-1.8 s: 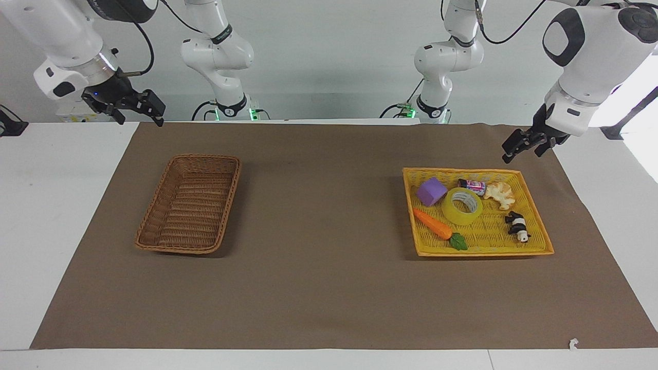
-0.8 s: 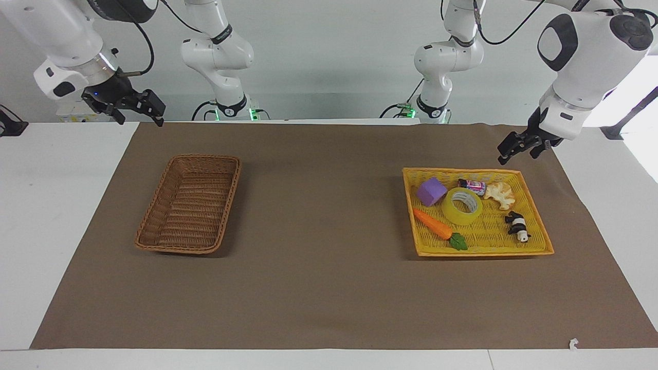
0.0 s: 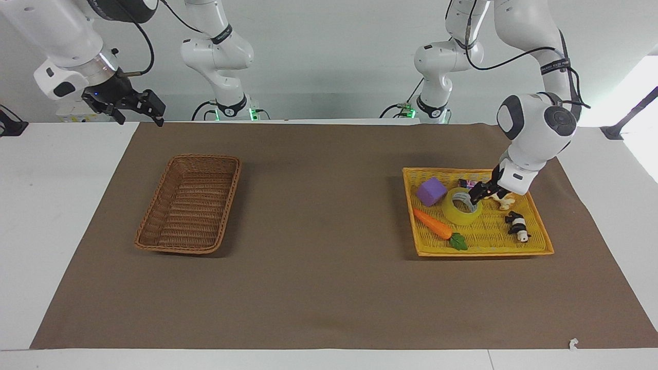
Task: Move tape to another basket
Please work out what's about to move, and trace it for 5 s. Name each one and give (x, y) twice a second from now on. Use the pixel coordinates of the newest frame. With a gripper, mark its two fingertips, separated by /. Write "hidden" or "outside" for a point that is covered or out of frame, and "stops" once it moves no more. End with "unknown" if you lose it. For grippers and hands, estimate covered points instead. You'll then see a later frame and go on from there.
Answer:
yellow tape roll: (462, 206) (462, 206) (462, 206) (462, 206) (464, 206) (472, 206) (458, 202) (407, 194) (377, 185) (352, 177) (331, 168)
robot's left gripper: (474, 203)/(499, 197) (471, 206)/(495, 200) (467, 210)/(489, 205) (466, 209)/(481, 205) (470, 209)/(475, 208) (479, 209)/(484, 208) (476, 205)/(482, 203) (414, 195)/(420, 193) (384, 188)/(390, 186) (359, 180)/(364, 178) (341, 173)/(347, 172)
robot's right gripper: (121, 122)/(158, 123) (122, 122)/(158, 124) (122, 122)/(158, 124) (122, 122)/(158, 124) (122, 122)/(158, 124) (138, 124)/(172, 122) (154, 124)/(183, 117) (173, 126)/(195, 114) (202, 128)/(215, 112) (239, 135)/(246, 118) (271, 152)/(282, 137)

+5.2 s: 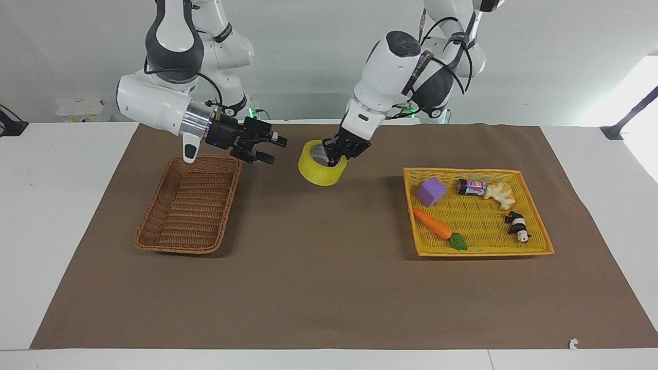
yellow tape roll: (322, 162) (312, 157) (307, 155) (305, 153) (305, 152) (305, 152) (305, 152) (305, 154) (302, 157) (287, 163) (257, 174)
robot's left gripper: (331, 168)/(337, 167) (322, 164)/(328, 163) (317, 160)/(323, 160) (316, 159)/(322, 159) (316, 159)/(322, 159) (315, 159)/(322, 158) (315, 159)/(322, 158) (310, 156)/(326, 156) (311, 152)/(333, 151) (343, 154)/(367, 152) (433, 178)/(458, 170)
robot's right gripper: (273, 161)/(285, 145) (274, 165)/(287, 146) (281, 162)/(295, 143) (288, 165)/(302, 148) (291, 165)/(304, 150) (295, 162)/(304, 151) (295, 162)/(304, 151) (294, 163)/(303, 153) (292, 165)/(300, 154) (279, 170)/(287, 161) (250, 180)/(258, 172)

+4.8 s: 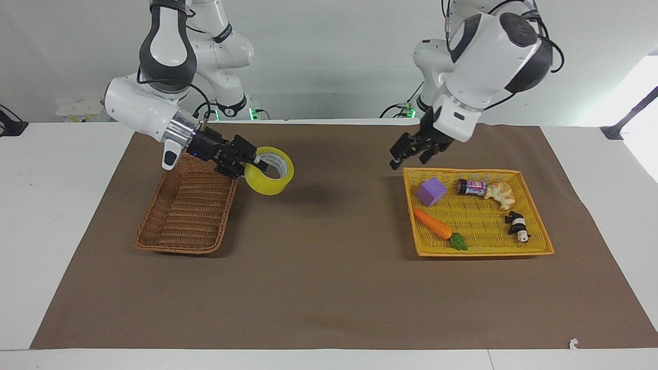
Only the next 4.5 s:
yellow tape roll: (268, 171) (236, 179) (210, 183) (205, 187) (203, 192) (196, 198) (192, 202) stops
robot's left gripper: (396, 168)/(422, 162) (482, 188)/(504, 175) (528, 182)/(553, 170) (524, 180)/(551, 169) (522, 168)/(553, 163) (516, 166)/(548, 162) (517, 165)/(548, 161) (512, 164)/(544, 160) stops
robot's right gripper: (258, 178)/(266, 169) (229, 185)/(239, 178) (196, 185)/(205, 179) (195, 194)/(204, 188) (194, 195)/(202, 189) (173, 199)/(191, 187) (159, 200)/(180, 188) (158, 180)/(185, 173) (135, 144)/(169, 142) (119, 133)/(155, 133)

